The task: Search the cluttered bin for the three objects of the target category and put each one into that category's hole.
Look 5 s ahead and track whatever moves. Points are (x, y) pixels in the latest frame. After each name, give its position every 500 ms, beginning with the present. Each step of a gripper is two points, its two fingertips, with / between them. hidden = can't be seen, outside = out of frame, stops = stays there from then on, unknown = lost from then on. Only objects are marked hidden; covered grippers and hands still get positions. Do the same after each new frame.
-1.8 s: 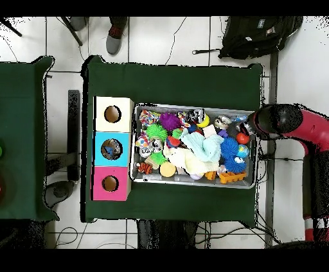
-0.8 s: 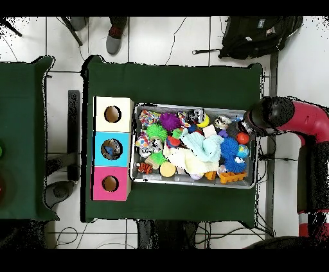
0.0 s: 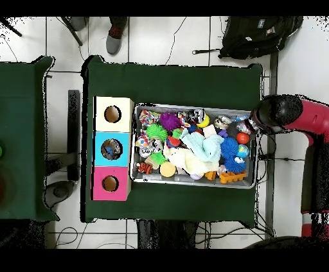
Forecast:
gripper: (252, 122)/(252, 122) (257, 122)/(257, 122) (260, 123)/(260, 123) (257, 122)/(257, 122) (254, 122)/(254, 122) (248, 125)/(248, 125) (239, 127)/(242, 125) (233, 130)/(241, 124) (231, 130)/(239, 124) (233, 129)/(241, 123) (235, 128)/(243, 122)

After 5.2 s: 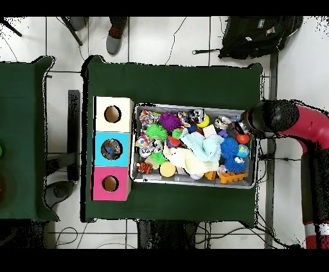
gripper: (237, 127)/(245, 121) (243, 122)/(252, 115) (247, 117)/(255, 109) (245, 116)/(253, 109) (239, 119)/(246, 112) (239, 123)/(245, 116) (243, 124)/(249, 116) (244, 124)/(249, 117) (244, 125)/(250, 117) (244, 125)/(249, 118) (243, 129)/(249, 122)

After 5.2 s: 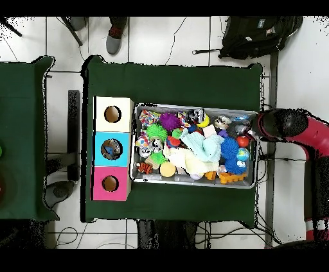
small clear spray bottle: (244, 131) (244, 132) (244, 132) (242, 136) (241, 142) (241, 146) (242, 149) stops
red ball: (243, 142) (243, 143) (243, 143) (243, 149) (243, 156) (243, 160) (244, 163) hidden hidden hidden hidden
globe ball: (243, 154) (243, 156) (243, 156) (245, 159) (247, 163) (247, 165) (246, 166) (246, 167) (246, 169) (246, 169) (245, 166)
blue spiky ball with eyes: (235, 165) (235, 166) (235, 166) (234, 167) (233, 168) (230, 168) (229, 168) stops
gripper: (242, 132)/(247, 125) (242, 134)/(247, 127) (242, 134)/(247, 127) (241, 138)/(247, 131) (239, 148)/(246, 143) (239, 149)/(247, 145) (237, 154)/(245, 151) (236, 154)/(245, 153) (237, 157)/(247, 155) (242, 161)/(252, 159) (247, 158)/(257, 157)

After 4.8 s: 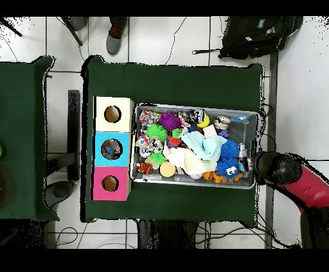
gripper: (245, 161)/(255, 159) (250, 149)/(259, 148) (251, 134)/(261, 133) (252, 129)/(261, 127) (251, 123)/(260, 122) (241, 106)/(251, 104) (234, 94)/(244, 93) (231, 102)/(241, 102) (237, 110)/(247, 109) (239, 111)/(249, 111) (240, 111)/(250, 112)

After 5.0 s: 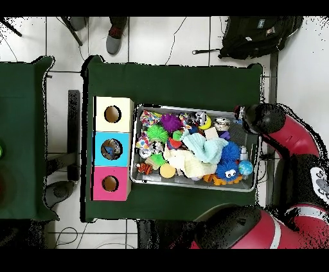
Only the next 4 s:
gripper: (240, 111)/(250, 112) (241, 111)/(251, 111) (239, 107)/(249, 107) (241, 98)/(250, 99) (242, 93)/(252, 93) (248, 93)/(258, 93) (255, 98)/(266, 98) (259, 101)/(270, 101) (258, 111)/(270, 111)

